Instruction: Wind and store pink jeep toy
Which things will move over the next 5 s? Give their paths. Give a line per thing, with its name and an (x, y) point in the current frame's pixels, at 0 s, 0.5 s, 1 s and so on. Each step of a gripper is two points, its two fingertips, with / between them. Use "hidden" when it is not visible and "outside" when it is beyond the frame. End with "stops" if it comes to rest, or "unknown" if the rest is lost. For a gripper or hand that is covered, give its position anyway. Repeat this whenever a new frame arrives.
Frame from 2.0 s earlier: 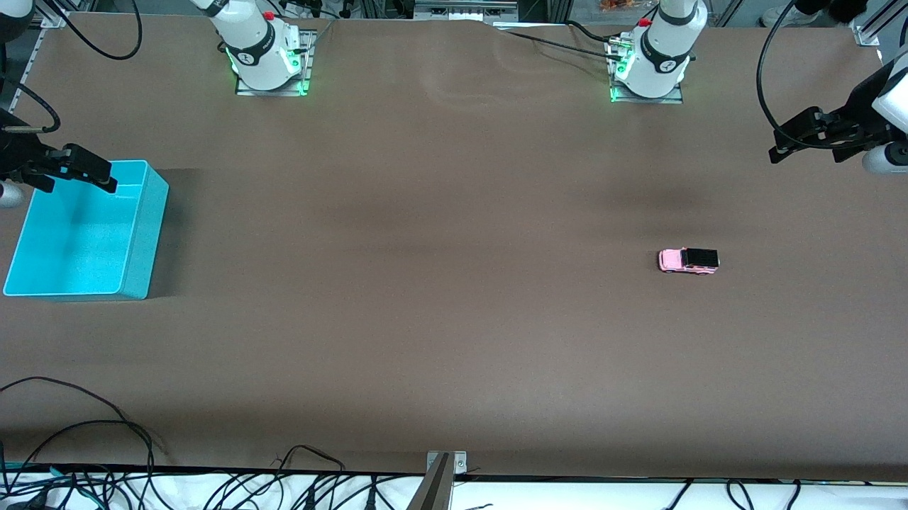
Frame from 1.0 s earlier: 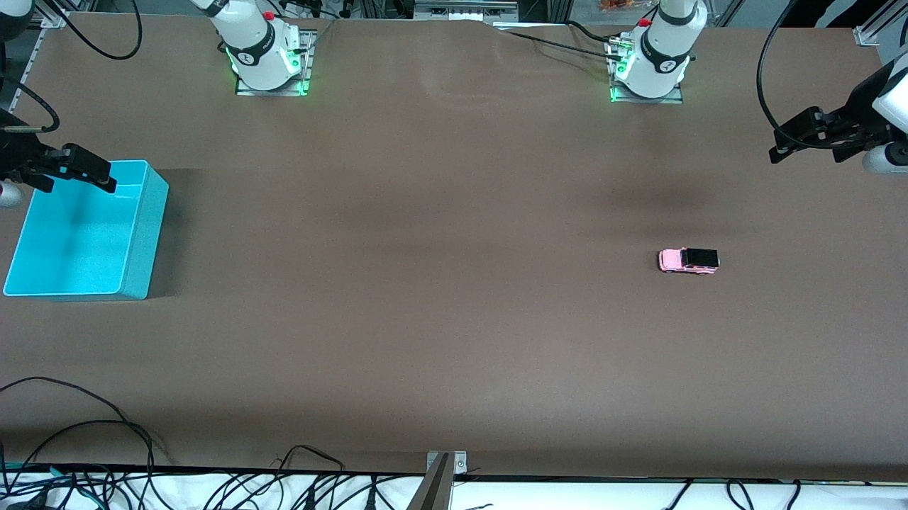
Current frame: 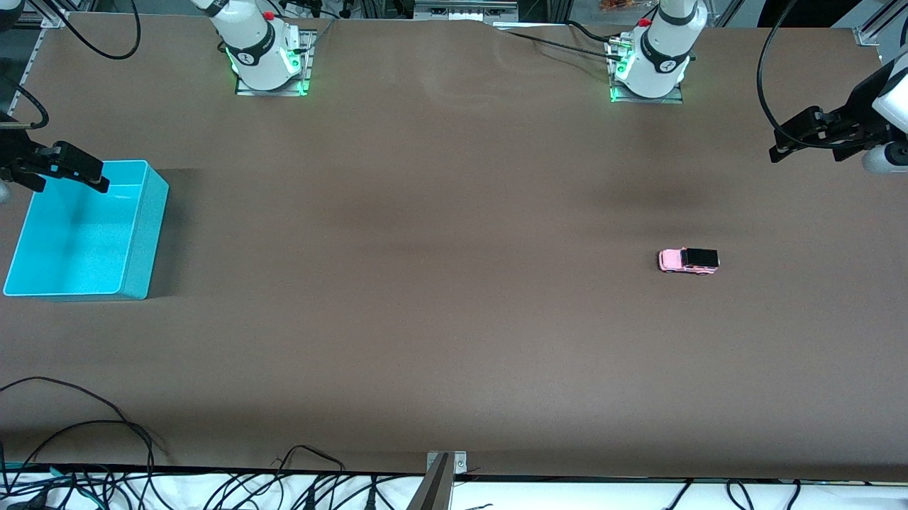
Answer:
robot's left gripper: (774, 156)/(832, 155) (777, 156)/(835, 155) (777, 156)/(835, 155) (788, 158)/(846, 154) (778, 160)/(835, 158) (769, 187)/(824, 185) (766, 197)/(817, 193) (747, 220)/(794, 215) (721, 232)/(763, 228) (707, 244)/(747, 240) (697, 240)/(737, 249)
robot's right gripper: (45, 187)/(104, 187) (46, 187)/(104, 187) (29, 185)/(88, 187) stops

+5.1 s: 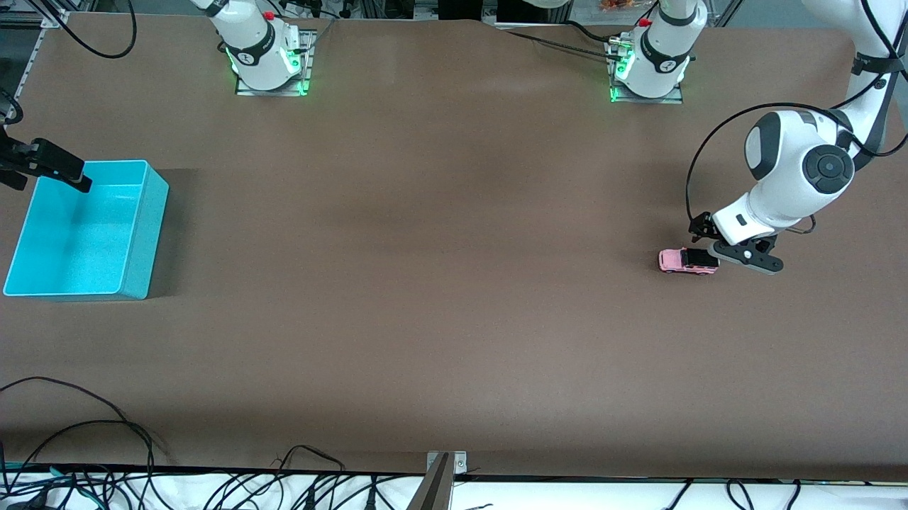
pink toy jeep: (688, 261) (688, 261) (688, 261) (688, 261) (690, 264) (687, 265) (678, 255) (677, 251) (685, 251) (704, 251) (723, 250)
robot's left gripper: (696, 238)/(736, 251) (701, 230)/(730, 259) (700, 240)/(718, 273) (697, 246)/(711, 280) (695, 254)/(703, 275) (699, 259)/(705, 278) (683, 242)/(687, 261) (682, 241)/(686, 260) (693, 242)/(697, 261) (710, 242)/(715, 261) (730, 241)/(735, 259)

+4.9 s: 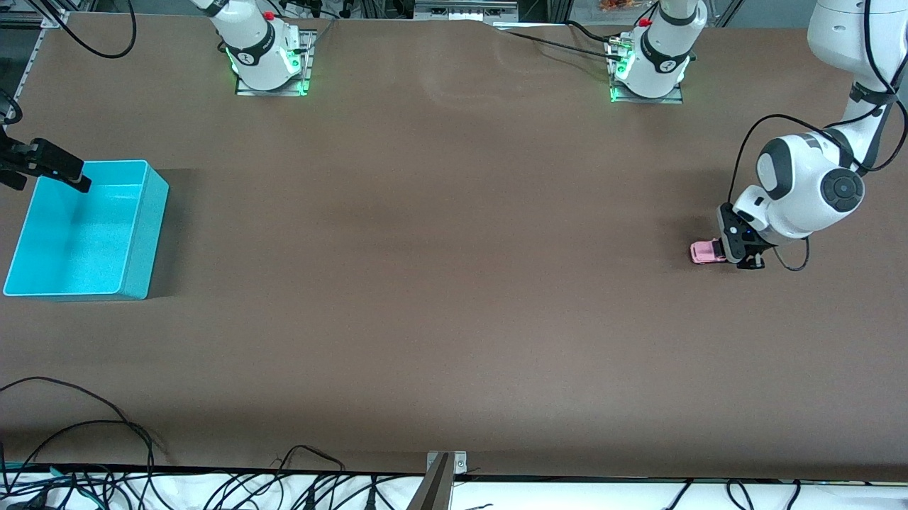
pink toy jeep: (719, 251) (737, 249) (753, 248) (765, 246) (765, 246) (755, 245) (719, 247) (640, 251) (540, 256) (433, 260) (312, 263)
robot's left gripper: (725, 241)/(730, 260) (748, 239)/(753, 257) (761, 237)/(765, 256) (772, 236)/(775, 255) (767, 230)/(772, 254) (766, 223)/(772, 256) (773, 227)/(781, 261) (788, 232)/(798, 267) (812, 235)/(829, 271) (824, 234)/(844, 270) (847, 229)/(877, 265)

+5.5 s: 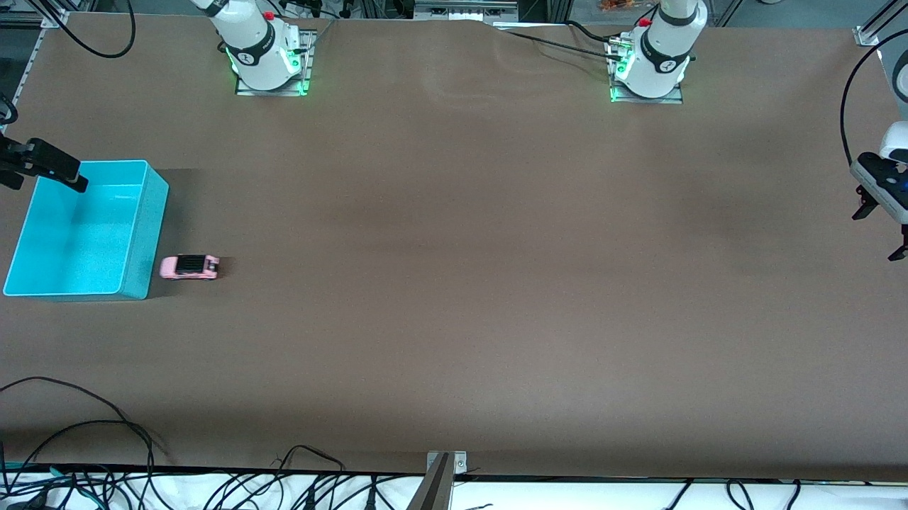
pink toy jeep: (190, 266) (179, 266) (177, 266) (177, 266) (177, 266) (177, 266) (177, 266) (177, 266) (175, 266) (169, 266) (139, 254)
robot's left gripper: (861, 220)/(895, 257) (862, 203)/(905, 243) (868, 181)/outside (844, 151)/(906, 186) (850, 133)/outside (814, 136)/(882, 146) (802, 139)/(866, 140) (807, 151)/(868, 151) (793, 175)/(849, 174) (796, 171)/(849, 168) (799, 169)/(852, 165)
robot's right gripper: (22, 184)/(82, 187) (24, 184)/(84, 186) (33, 185)/(92, 187) (66, 203)/(116, 210) (106, 225)/(148, 242) (133, 253)/(160, 282) (157, 252)/(173, 286) (171, 250)/(174, 286) (178, 245)/(176, 277) (172, 258)/(170, 277) (141, 246)/(139, 267)

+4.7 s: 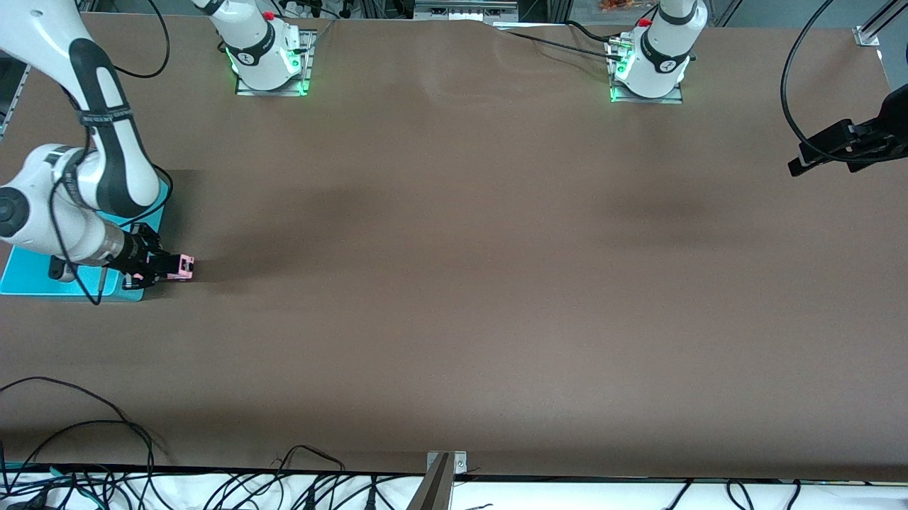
pink toy jeep: (166, 266) (121, 245) (77, 220) (85, 222) (97, 229) stops
robot's right gripper: (165, 257)/(163, 276) (117, 234)/(115, 255) (64, 208)/(63, 228) (90, 217)/(89, 236) (96, 217)/(94, 240) (70, 204)/(68, 244) (28, 208)/(32, 253) outside/(6, 241) outside/(8, 247) (6, 196)/(53, 221) (83, 160)/(139, 170)

